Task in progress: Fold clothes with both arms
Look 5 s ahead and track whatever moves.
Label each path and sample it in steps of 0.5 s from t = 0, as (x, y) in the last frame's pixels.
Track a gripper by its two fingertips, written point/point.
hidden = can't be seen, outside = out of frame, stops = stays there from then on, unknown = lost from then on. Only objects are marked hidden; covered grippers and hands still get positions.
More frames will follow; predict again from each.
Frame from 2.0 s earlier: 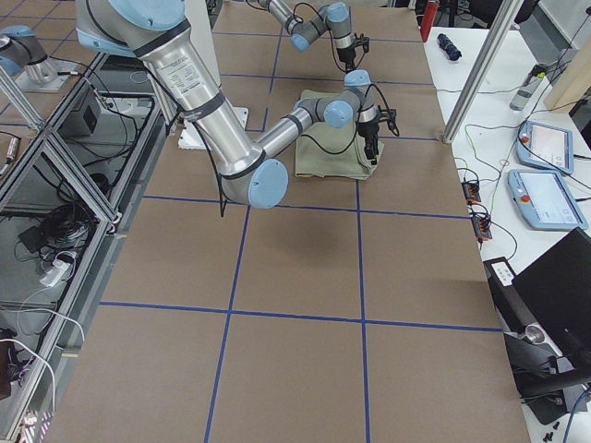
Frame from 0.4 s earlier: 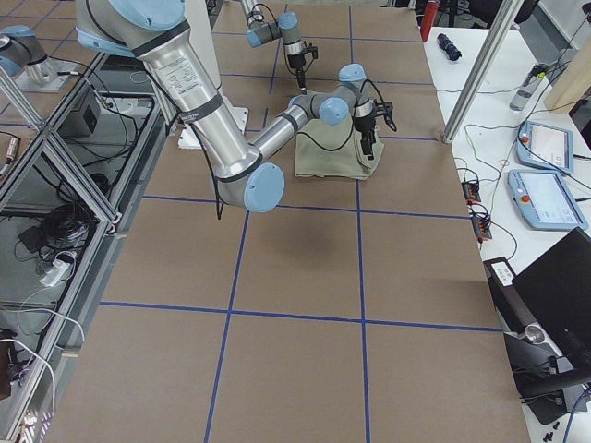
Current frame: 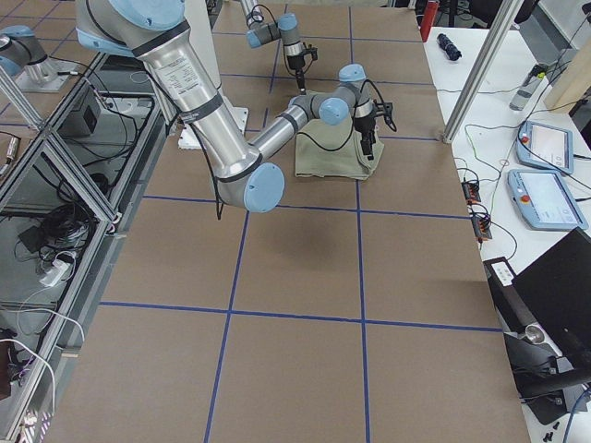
olive green shirt: (336, 135) (336, 135) (332, 131) (346, 119) (363, 109) (365, 108) stops
robot's left gripper: (304, 93)/(304, 97) (304, 95)/(304, 95) (317, 85)/(317, 85) (358, 72)/(358, 73) (393, 72)/(393, 72) (400, 67)/(399, 70) (391, 62)/(388, 73) stops
robot's right gripper: (373, 144)/(371, 159) (373, 144)/(371, 160) (373, 144)/(371, 160) (373, 144)/(371, 159) (370, 142)/(369, 157) (366, 134)/(362, 150) (367, 120)/(362, 134) (357, 126)/(354, 136) (354, 129)/(351, 138) (353, 130)/(351, 136) (352, 133)/(352, 133)

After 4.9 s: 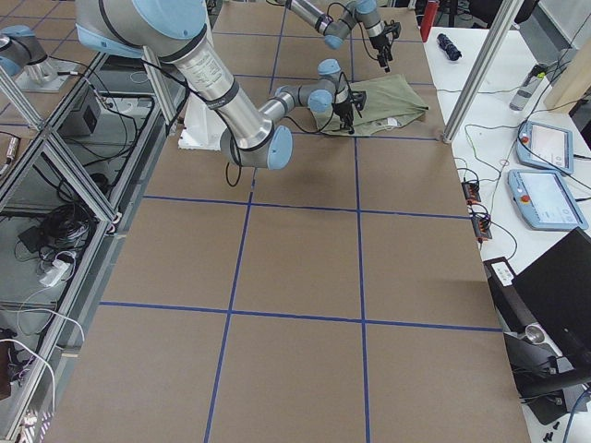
olive green shirt: (369, 106) (369, 106) (369, 106) (369, 106) (369, 106) (369, 106) (367, 108) (356, 117) (345, 126) stops
robot's right gripper: (352, 133)/(352, 133) (352, 131)/(352, 132) (353, 130)/(352, 135) (353, 131)/(351, 136) (352, 134)/(352, 134) (352, 133)/(352, 133) (346, 135)/(346, 135) (314, 141)/(314, 141) (300, 144)/(299, 148) (296, 130)/(295, 142) (292, 128)/(294, 140)

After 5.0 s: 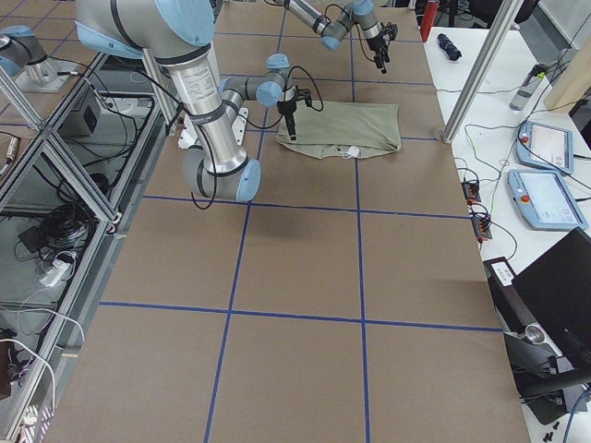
robot's left gripper: (387, 64)/(384, 74) (387, 64)/(383, 74) (387, 64)/(383, 74) (386, 64)/(383, 75) (386, 65)/(383, 75) (363, 72)/(361, 78) (312, 82)/(313, 84) (286, 96)/(289, 98) (280, 104)/(284, 106) (280, 107)/(284, 109) (282, 109)/(283, 109)
robot's right gripper: (292, 128)/(294, 140) (293, 137)/(294, 140) (293, 141)/(293, 141) (289, 152)/(289, 152) (290, 147)/(291, 153) (298, 126)/(296, 144) (300, 121)/(294, 140) (301, 124)/(295, 144) stops

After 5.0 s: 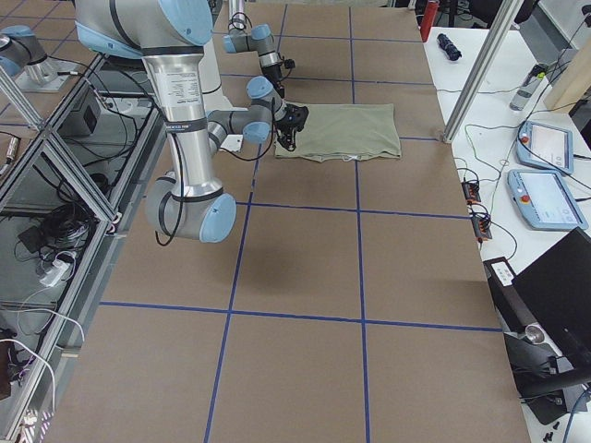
olive green shirt: (339, 132) (339, 132) (339, 132) (339, 132) (337, 130) (327, 128) (317, 126) (319, 127) (322, 128) stops
robot's left gripper: (282, 109)/(283, 109) (282, 108)/(282, 108) (282, 108)/(282, 108) (282, 108)/(282, 108) (282, 108)/(283, 108) (282, 106)/(282, 106) (272, 80)/(272, 80) (269, 80)/(269, 80) (303, 85)/(303, 85) (333, 89)/(333, 89) (342, 100)/(342, 100)
robot's right gripper: (302, 129)/(294, 147) (293, 131)/(283, 147) (291, 137)/(281, 152) (291, 138)/(282, 151) (291, 140)/(287, 145) (289, 138)/(288, 139) (272, 114)/(271, 115) (275, 112)/(274, 114) (307, 116)/(306, 117) (326, 125)/(326, 126) (335, 130)/(334, 131)

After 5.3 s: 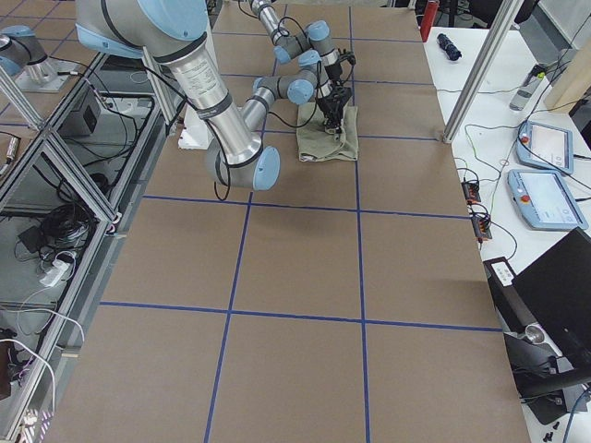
robot's left gripper: (344, 102)/(344, 103) (344, 103)/(344, 104) (348, 95)/(349, 99) (352, 86)/(352, 93) stops
robot's right gripper: (340, 131)/(339, 133) (345, 136)/(344, 137) (348, 128)/(343, 137) (334, 118)/(328, 132) (328, 127)/(324, 140) (359, 143)/(356, 154) (383, 148)/(381, 159) (373, 137)/(370, 150) (361, 136)/(358, 147) (359, 134)/(358, 142) (363, 125)/(362, 134)

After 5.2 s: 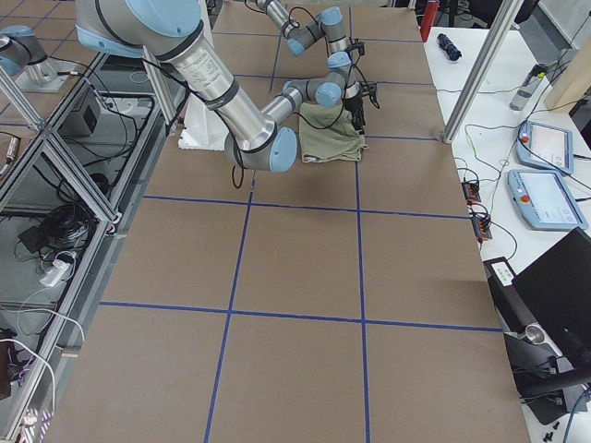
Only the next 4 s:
robot's left gripper: (349, 87)/(349, 94) (349, 87)/(349, 94) (349, 87)/(349, 94) (349, 87)/(349, 94) (349, 87)/(349, 94) (349, 87)/(349, 95) (351, 97)/(355, 102) (357, 107)/(361, 110) (355, 111)/(358, 113)
robot's right gripper: (363, 126)/(362, 134) (364, 133)/(364, 141) (362, 136)/(362, 143) (363, 137)/(363, 137) (369, 149)/(369, 150) (370, 149)/(370, 152) (376, 131)/(376, 145) stops

